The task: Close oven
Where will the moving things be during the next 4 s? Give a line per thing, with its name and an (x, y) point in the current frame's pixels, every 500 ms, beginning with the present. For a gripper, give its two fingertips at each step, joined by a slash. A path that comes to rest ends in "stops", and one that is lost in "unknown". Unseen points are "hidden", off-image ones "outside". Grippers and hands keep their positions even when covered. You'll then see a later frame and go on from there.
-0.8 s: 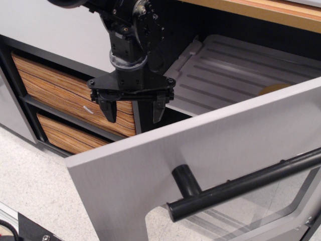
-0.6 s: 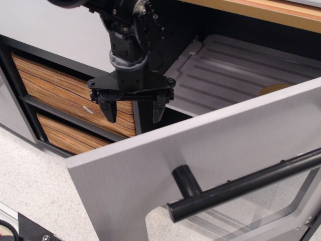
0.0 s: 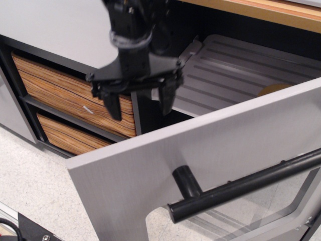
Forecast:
grey oven door with window and black handle: (213, 178) (213, 178) (213, 178) (213, 178) (213, 178) (206, 159) (206, 128) (210, 120) (221, 108)
black robot gripper: (118, 119)/(165, 114) (149, 97)/(206, 80) (173, 83)/(238, 63) (197, 118)/(267, 98) (208, 161)/(279, 141) (191, 127)/(256, 105) (179, 164)/(247, 151) (184, 195)/(242, 190) (190, 179)/(239, 174)

